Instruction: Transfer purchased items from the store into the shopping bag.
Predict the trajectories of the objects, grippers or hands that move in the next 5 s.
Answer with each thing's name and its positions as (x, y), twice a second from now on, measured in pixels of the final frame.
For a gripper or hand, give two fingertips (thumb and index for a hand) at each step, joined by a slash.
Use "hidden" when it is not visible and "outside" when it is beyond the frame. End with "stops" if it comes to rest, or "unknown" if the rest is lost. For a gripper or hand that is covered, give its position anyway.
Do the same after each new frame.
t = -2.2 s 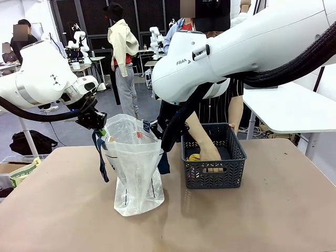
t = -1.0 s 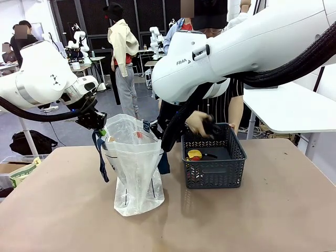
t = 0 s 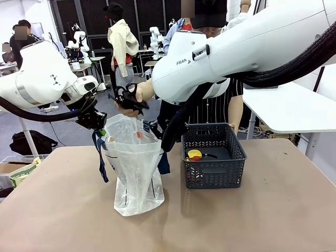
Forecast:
black scissors: (128, 99) (129, 124) (130, 139) hidden hidden hidden hidden hidden hidden hidden hidden
yellow utility knife: (191, 166) (191, 166) (191, 166) (191, 166) (191, 166) (191, 166) (189, 167) (193, 162) (197, 158) (203, 156) (209, 154)
hand on the left: (140, 100)/(134, 114) (139, 126)/(129, 133) (141, 129)/(130, 134) (157, 110)/(152, 119) (201, 140)/(202, 146) (205, 156)/(203, 163) (218, 154)/(219, 161) (211, 156)/(206, 162) (205, 157)/(198, 163) (209, 157)/(207, 164) (213, 157)/(216, 164)

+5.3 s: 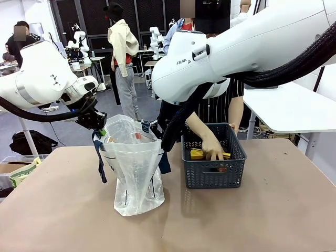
yellow tape measure: (197, 154) (197, 154) (197, 154) (197, 154) (197, 154) (197, 154) (197, 154) (197, 154) (197, 154) (197, 154) (206, 140)
yellow utility knife: (213, 153) (213, 153) hidden (144, 105) (129, 117) hidden hidden hidden hidden hidden hidden
hand on the left: (216, 157)/(222, 164) (212, 145)/(214, 154) (185, 113)/(183, 123) (149, 105)/(140, 116) (138, 124)/(119, 132) (151, 138)/(134, 145) (182, 150)/(173, 157) (212, 161)/(213, 169) (213, 159)/(213, 166) (207, 153)/(203, 158) (211, 137)/(207, 145)

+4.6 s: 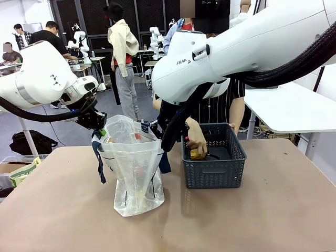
dark gray plastic basket: (213, 156) (213, 156) (213, 156) (213, 156) (213, 156) (208, 149) (203, 139) (211, 126) (228, 114) (247, 106) (266, 98)
yellow tape measure: (197, 154) (197, 134) (151, 106) hidden hidden hidden hidden hidden hidden hidden hidden
hand on the left: (205, 152)/(201, 156) (202, 131)/(197, 139) (155, 103)/(147, 109) (146, 125)/(119, 126) outside outside outside (184, 117)/(185, 123) (199, 102)/(205, 111) (222, 95)/(230, 103) (247, 94)/(255, 99)
hand on the right: (229, 125)/(235, 135) (229, 125)/(235, 135) (229, 125)/(235, 135) (229, 125)/(235, 135) (229, 125)/(235, 135) (225, 120)/(229, 131) (219, 113)/(223, 123) (214, 102)/(220, 109) outside outside outside
robot's left gripper: (104, 135)/(104, 135) (104, 135)/(104, 135) (104, 135)/(104, 135) (104, 135)/(104, 135) (104, 135)/(104, 135) (106, 135)/(106, 135) (119, 134)/(118, 134) (124, 136)/(124, 136) (129, 133)/(129, 133) (132, 131)/(132, 131) (133, 130)/(133, 130)
robot's right gripper: (165, 148)/(164, 148) (165, 148)/(164, 148) (165, 148)/(164, 148) (165, 148)/(164, 148) (165, 148)/(164, 148) (164, 148)/(164, 148) (158, 147)/(157, 147) (154, 147)/(154, 147) (146, 147)/(146, 147) (134, 148)/(133, 148) (124, 150)/(124, 150)

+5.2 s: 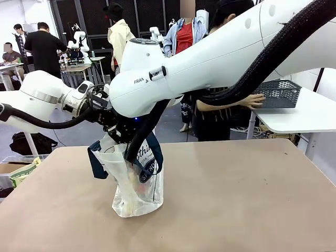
dark gray plastic basket: (273, 94) (291, 98) (295, 99) stops
dark gray plastic basket: hidden (257, 79) (257, 79) (257, 79) (257, 79) (257, 79) (257, 79) (257, 79) (257, 79) (257, 79) (275, 86)
hand on the left: (258, 94)/(266, 98) (276, 90)/(287, 98) (278, 94)/(291, 102) (278, 97)/(288, 105) (278, 99)/(287, 106) stops
hand on the right: outside (267, 82)/(269, 91) (267, 85)/(269, 94) (265, 88)/(269, 95) (265, 90)/(269, 96) (265, 90)/(269, 96) (265, 90)/(269, 96) outside outside outside (260, 83)/(265, 87)
robot's left gripper: (133, 130)/(132, 130) (133, 130)/(133, 130) (133, 130)/(133, 131) (133, 127)/(132, 132) (133, 126)/(132, 132) (133, 125)/(133, 132) (132, 122)/(131, 134) (134, 122)/(135, 134) (141, 124)/(139, 135) (141, 128)/(137, 139) (143, 134)/(139, 139)
robot's right gripper: (124, 150)/(124, 150) (124, 153)/(124, 153) (121, 154)/(120, 154) (120, 153)/(119, 153) (120, 153)/(119, 153) (120, 153)/(119, 153) (118, 152)/(118, 152) (118, 153)/(117, 153) stops

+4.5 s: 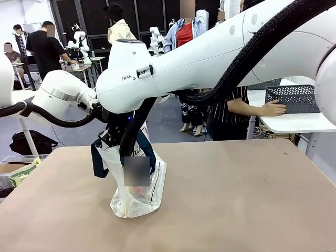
translucent shopping bag with navy handles: (132, 168) (132, 168) (133, 168) (133, 167) (133, 167) (133, 166) (133, 166) (132, 165) (131, 162) (129, 158) (100, 151)
dark gray plastic basket: (257, 79) (275, 86) (281, 90) stops
hand on the right: outside (260, 83)/(265, 87) (266, 84)/(265, 93) (261, 83)/(261, 87) (254, 95)/(257, 99) (253, 98)/(256, 103) stops
robot's left gripper: (141, 128)/(137, 139) (143, 134)/(139, 139) (141, 136)/(141, 136) (142, 136)/(141, 136) (142, 136)/(142, 136) (142, 136)/(142, 136) (141, 135)/(141, 136) (140, 136)/(140, 136) (140, 135)/(140, 135) (131, 127)/(130, 127) (98, 114)/(98, 114)
robot's right gripper: (115, 153)/(114, 153) (115, 153)/(115, 153) (116, 153)/(115, 153) (116, 152)/(116, 152) (117, 149)/(115, 150) (127, 139)/(112, 143) (153, 119)/(129, 122) (233, 99)/(208, 97) (303, 120)/(276, 113) (308, 126)/(281, 118) (308, 124)/(280, 116)

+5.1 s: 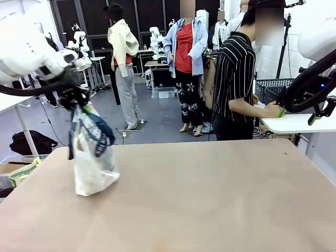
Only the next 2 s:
translucent shopping bag with navy handles: (92, 150) (51, 162) (43, 166) (40, 165) (38, 164)
robot's left gripper: (89, 113)/(89, 113) (43, 121)/(43, 122) (45, 118)/(39, 120) (66, 93)/(49, 95) (116, 108)/(96, 108)

